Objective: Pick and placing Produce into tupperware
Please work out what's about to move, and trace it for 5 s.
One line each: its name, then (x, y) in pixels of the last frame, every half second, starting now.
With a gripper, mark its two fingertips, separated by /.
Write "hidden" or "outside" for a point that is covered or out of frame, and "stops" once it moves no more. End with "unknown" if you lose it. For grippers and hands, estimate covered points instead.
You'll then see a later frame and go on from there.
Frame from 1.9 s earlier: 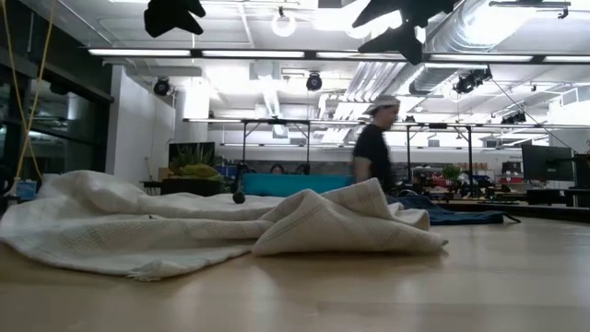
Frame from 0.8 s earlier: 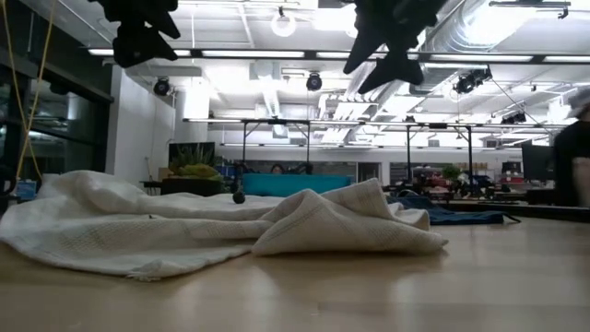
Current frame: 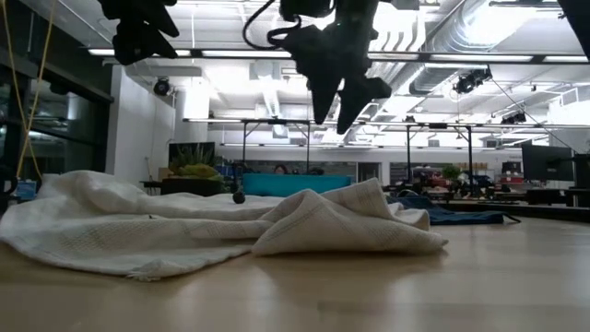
robot's right gripper: (322, 123)/(341, 133) (306, 158)/(328, 165) (298, 169)/(321, 177) (299, 194)/(324, 198) (299, 201)/(321, 204) (304, 203)/(318, 205) (308, 203)/(314, 204) (311, 203)/(311, 203) (314, 203)/(317, 204) (312, 202)/(319, 204) (310, 207)/(317, 209)

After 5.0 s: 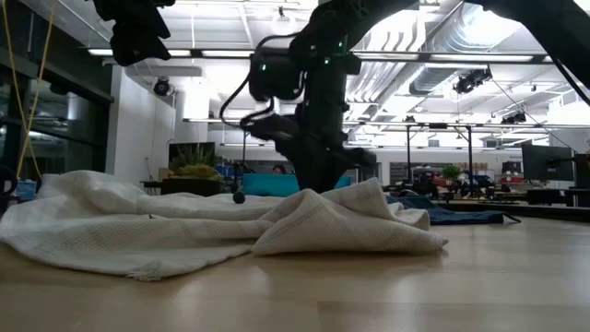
red strawberry: hidden hidden hidden (276, 166) (278, 131) (287, 136) (294, 142) (294, 151) (294, 156) (299, 165) hidden
robot's right gripper: (310, 207)/(317, 209) (310, 213)/(317, 214) (314, 214)/(314, 214) (289, 177)/(289, 177) (289, 136)/(289, 136) (298, 141)/(298, 141) (305, 146)/(305, 146) (304, 152)/(304, 152) (303, 163)/(303, 163) (306, 164)/(306, 164) (307, 177)/(307, 177)

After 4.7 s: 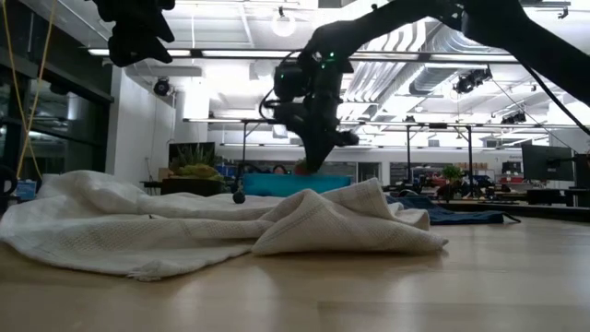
robot's left gripper: (171, 61)/(173, 44) (171, 60)/(173, 44) (171, 61)/(172, 44) (163, 65)/(164, 48) (163, 65)/(164, 48) (165, 61)/(165, 43) (167, 54)/(167, 37) (177, 26)/(174, 3) (161, 48)/(156, 22) (149, 56)/(145, 30) (151, 62)/(148, 36)
robot's right gripper: (310, 171)/(310, 171) (307, 178)/(307, 178) (306, 177)/(310, 179) (293, 162)/(300, 166) (291, 105)/(297, 109) (303, 49)/(307, 55) (316, 49)/(319, 56) (317, 19)/(318, 32) (313, 44)/(314, 56) (308, 67)/(310, 77) (273, 86)/(275, 93)

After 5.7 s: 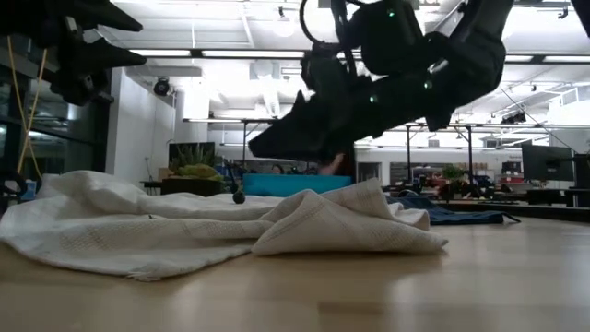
small dark berry: (239, 197) (239, 197) (239, 197) (239, 197) (239, 197) (239, 197) (239, 197) (238, 197) (215, 160) (222, 137) (248, 139)
robot's right gripper: (253, 145)/(255, 150) (255, 172)/(258, 175) (254, 189)/(257, 191) (247, 186)/(251, 188) (238, 185)/(242, 187) (237, 197)/(240, 198) (237, 197)/(239, 198) (238, 198)/(239, 198) (219, 161)/(220, 163) (221, 137)/(222, 139) (240, 126)/(241, 128)

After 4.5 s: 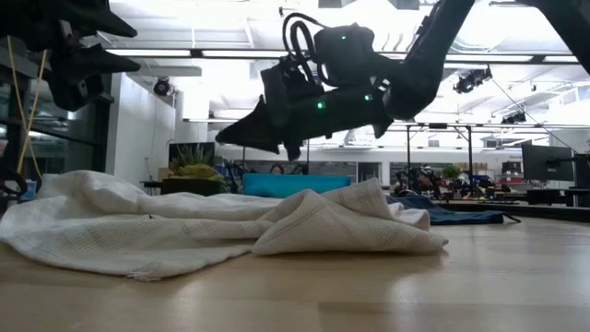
small dark berry: (222, 137) (248, 139) (274, 140) (297, 133) (299, 122) (305, 117) (309, 118) (310, 119) (309, 121) (308, 124) (304, 147)
robot's right gripper: (221, 137)/(222, 139) (240, 126)/(241, 128) (269, 141)/(271, 142) (292, 135)/(294, 137) (294, 124)/(296, 125) (301, 116)/(302, 118) (305, 118)/(307, 120) (306, 120)/(308, 122) (307, 121)/(309, 123) (304, 124)/(306, 126) (295, 142)/(297, 143)

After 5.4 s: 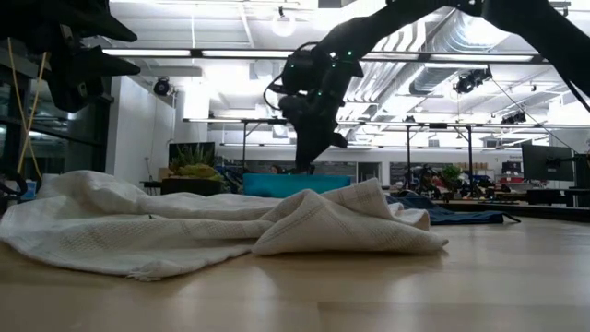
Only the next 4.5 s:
robot's left gripper: (145, 73)/(142, 47) (145, 73)/(142, 47) (142, 73)/(138, 46) (150, 29)/outside (171, 65)/(172, 37) (179, 81)/(187, 61) (191, 97)/(199, 83) (171, 161)/(179, 151) (166, 190)/(173, 183) (160, 205)/(167, 200)
robot's right gripper: (297, 165)/(299, 166) (302, 176)/(304, 177) (296, 173)/(302, 177) (280, 134)/(286, 140) (273, 106)/(278, 114) (284, 61)/(286, 70) (301, 45)/(302, 55) outside/(306, 2) outside outside/(387, 3)

